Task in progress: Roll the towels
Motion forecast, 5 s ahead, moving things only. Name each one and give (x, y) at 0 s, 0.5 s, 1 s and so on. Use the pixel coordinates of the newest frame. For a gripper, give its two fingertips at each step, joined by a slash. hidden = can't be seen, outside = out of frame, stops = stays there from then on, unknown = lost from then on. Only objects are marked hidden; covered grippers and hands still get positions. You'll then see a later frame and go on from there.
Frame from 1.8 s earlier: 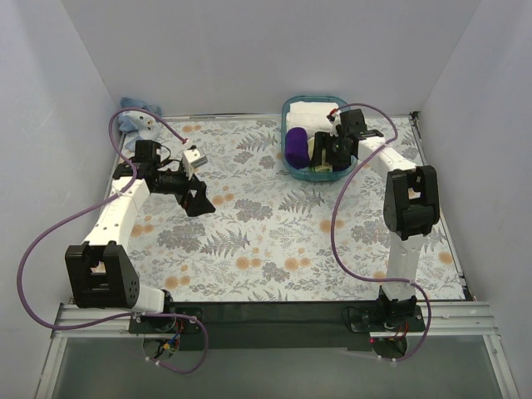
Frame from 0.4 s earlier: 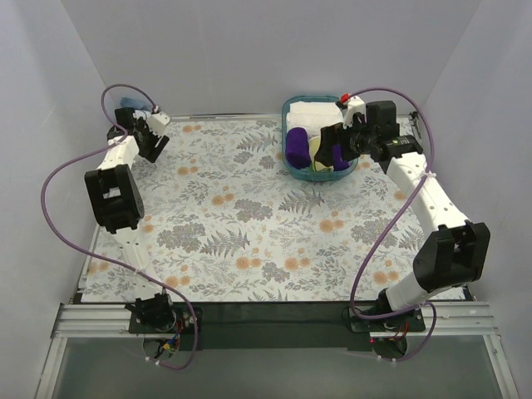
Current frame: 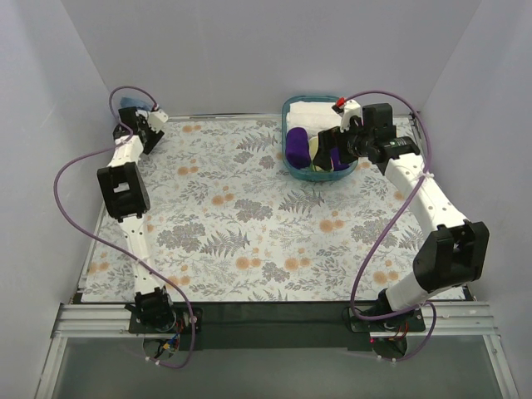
blue bear towel: (140, 125) (138, 124) (206, 188) (224, 203) (224, 203) (221, 200) (222, 202) (227, 214) (230, 218) (226, 205) (216, 176)
robot's left gripper: (137, 138)/(148, 146) (149, 149)/(151, 151) (218, 207)/(223, 223) (204, 175)/(212, 187) (216, 208)/(219, 216) (234, 243)/(233, 251) (224, 210)/(227, 220) (237, 236)/(239, 248) (188, 160)/(195, 173) (187, 170)/(189, 183) (182, 183)/(183, 185)
robot's right gripper: (314, 161)/(339, 150) (318, 164)/(342, 151) (330, 196)/(350, 175) (323, 217)/(335, 200) (317, 226)/(327, 211) (295, 211)/(302, 200) (270, 192)/(278, 182) (266, 199)/(273, 189) (251, 217)/(258, 204) (253, 218)/(255, 214) (258, 209)/(258, 207)

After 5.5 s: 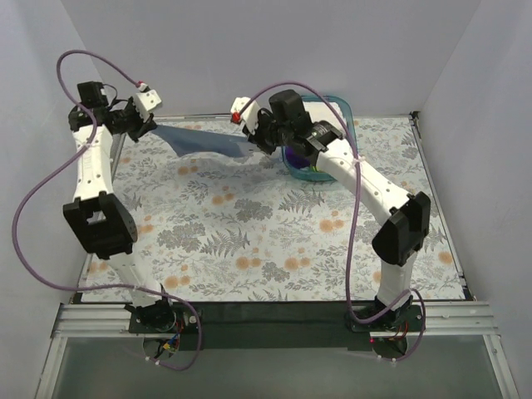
blue bear towel: (205, 145) (210, 214) (212, 241) (212, 241) (213, 241) (214, 241) (230, 238) stops
robot's left gripper: (155, 125)/(156, 127) (164, 250)/(166, 261) (156, 213)/(161, 221) (160, 230)/(164, 233) (160, 233)/(162, 234) (159, 233)/(161, 234) (159, 232)/(161, 233) (156, 214)/(160, 218) (167, 243)/(170, 247) (166, 274)/(168, 279) (164, 253)/(166, 258)
robot's right gripper: (251, 143)/(252, 140) (272, 267)/(272, 249) (261, 227)/(265, 216) (239, 252)/(242, 241) (239, 248)/(242, 239) (261, 243)/(262, 239) (314, 257)/(316, 250) (300, 229)/(304, 221) (291, 231)/(295, 225) (293, 225)/(298, 219) (296, 226)/(301, 220)

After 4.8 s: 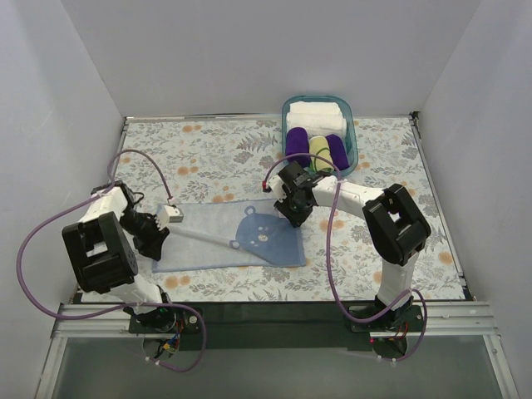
blue bear towel: (229, 235) (230, 234) (233, 223) (234, 220) (234, 220) (234, 221) (235, 227) (236, 232) stops
robot's left gripper: (160, 255)/(161, 260) (167, 262)/(169, 266) (166, 242)/(170, 247) (166, 236)/(169, 239) (160, 243)/(162, 245) (160, 243)/(162, 245) (160, 248)/(162, 250) (159, 232)/(164, 238) (163, 192)/(168, 197) stops
robot's right gripper: (294, 226)/(299, 220) (299, 223)/(304, 217) (302, 212)/(311, 203) (296, 226)/(300, 220) (302, 245)/(304, 241) (304, 245)/(306, 241) (304, 255)/(305, 250) (307, 252)/(311, 238) (311, 206)/(318, 201) (307, 205)/(315, 200) (304, 204)/(308, 202)

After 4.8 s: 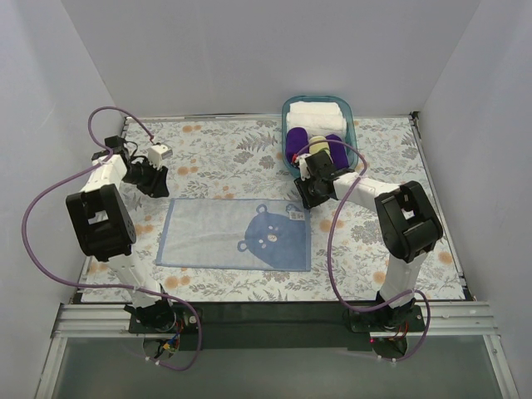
robot's left gripper: (164, 190)/(169, 194) (165, 193)/(171, 197) (169, 194)/(175, 198) (177, 197)/(178, 199) (176, 192)/(177, 193) (171, 198)/(178, 203) (174, 199)/(175, 200) (172, 185)/(174, 185) (165, 184)/(166, 185) (162, 218)/(163, 220) (163, 234)/(164, 235)
robot's right gripper: (305, 206)/(313, 201) (304, 204)/(305, 203) (304, 204)/(306, 203) (305, 205)/(306, 204) (307, 204)/(308, 203) (307, 203)/(308, 202) (307, 203)/(309, 202) (309, 185)/(310, 184) (309, 184)/(310, 183) (312, 215)/(313, 214) (312, 230)/(313, 229)

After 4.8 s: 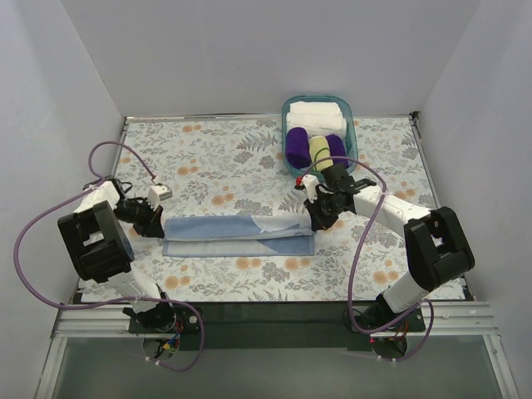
blue bear towel: (239, 236) (238, 236) (239, 239) (239, 239) (239, 239) (239, 237) (239, 236) (240, 235) (240, 225) (242, 224) (246, 222)
robot's left gripper: (164, 234)/(165, 235) (160, 226)/(161, 228) (163, 248)/(163, 249) (160, 244)/(163, 248) (160, 227)/(164, 232) (168, 221)/(172, 224) (160, 215)/(165, 218) (177, 226)/(181, 228) (177, 202)/(181, 204) (174, 198)/(180, 202) (180, 227)/(185, 231)
robot's right gripper: (313, 229)/(314, 227) (310, 225)/(311, 224) (309, 242)/(310, 240) (309, 244)/(313, 238) (305, 243)/(310, 236) (305, 238)/(312, 230) (303, 234)/(307, 228) (304, 226)/(306, 223) (305, 225)/(307, 221) (305, 229)/(307, 225) (308, 217)/(310, 213)

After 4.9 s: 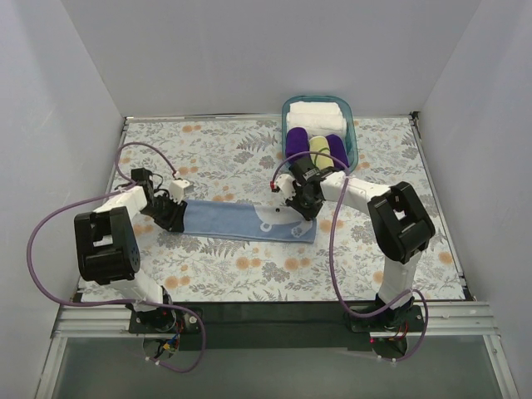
blue bear towel: (244, 221) (251, 224) (254, 225) (252, 226) (248, 226) (256, 225) (251, 226) (248, 227) stops
robot's left gripper: (179, 227)/(184, 230) (192, 247)/(196, 251) (181, 242)/(186, 248) (180, 237)/(186, 244) (176, 221)/(186, 232) (176, 221)/(186, 232) (176, 217)/(186, 228) (176, 220)/(187, 230) (176, 222)/(186, 232) (181, 227)/(190, 236) (189, 232)/(192, 235)
robot's right gripper: (307, 219)/(310, 216) (317, 206)/(324, 198) (327, 222)/(337, 218) (319, 219)/(329, 216) (311, 219)/(317, 217) (330, 218)/(332, 217) (311, 215)/(313, 215) (286, 219)/(287, 219) (279, 222)/(281, 221) (272, 223)/(280, 218) (285, 203)/(288, 200)

